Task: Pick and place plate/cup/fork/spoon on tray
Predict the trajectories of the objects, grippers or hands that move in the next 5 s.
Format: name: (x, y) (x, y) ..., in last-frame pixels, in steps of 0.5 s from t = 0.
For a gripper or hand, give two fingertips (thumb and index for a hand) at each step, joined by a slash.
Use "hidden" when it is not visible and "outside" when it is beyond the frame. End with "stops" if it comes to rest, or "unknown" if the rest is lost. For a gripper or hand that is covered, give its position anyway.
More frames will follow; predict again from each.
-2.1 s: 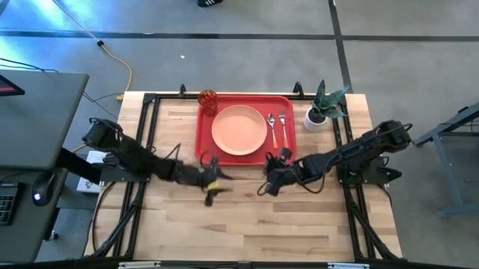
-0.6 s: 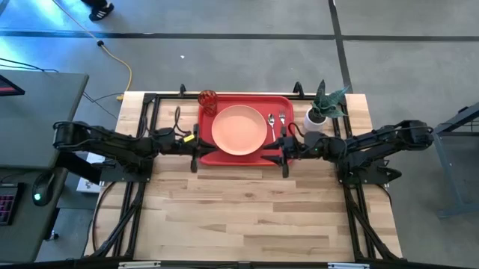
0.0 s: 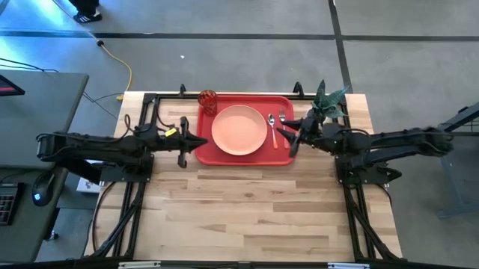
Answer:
robot's left gripper: (208, 141)/(208, 141) (206, 140)/(206, 140) (203, 142)/(203, 142) (203, 141)/(203, 141) (206, 147)/(206, 147) (201, 144)/(201, 144) (194, 137)/(194, 137) (191, 136)/(191, 136) (188, 142)/(188, 142) (186, 146)/(186, 146) (190, 149)/(190, 149)
robot's right gripper: (276, 128)/(280, 122) (276, 150)/(276, 149) (289, 156)/(289, 155) (296, 156)/(296, 156) (286, 161)/(286, 161) (308, 153)/(308, 153) (301, 156)/(301, 156) (316, 152)/(316, 152) (311, 150)/(311, 150) (307, 156)/(307, 156) (304, 158)/(304, 158)

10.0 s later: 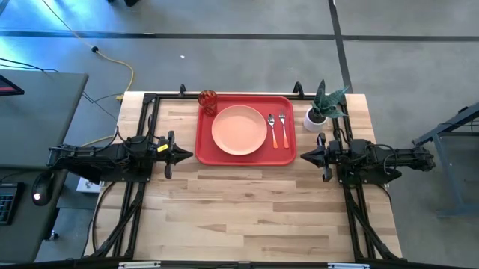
human hand: outside (19, 205)/(46, 204) (21, 199)/(42, 191) (24, 190)/(39, 177) (25, 186)/(41, 173) stops

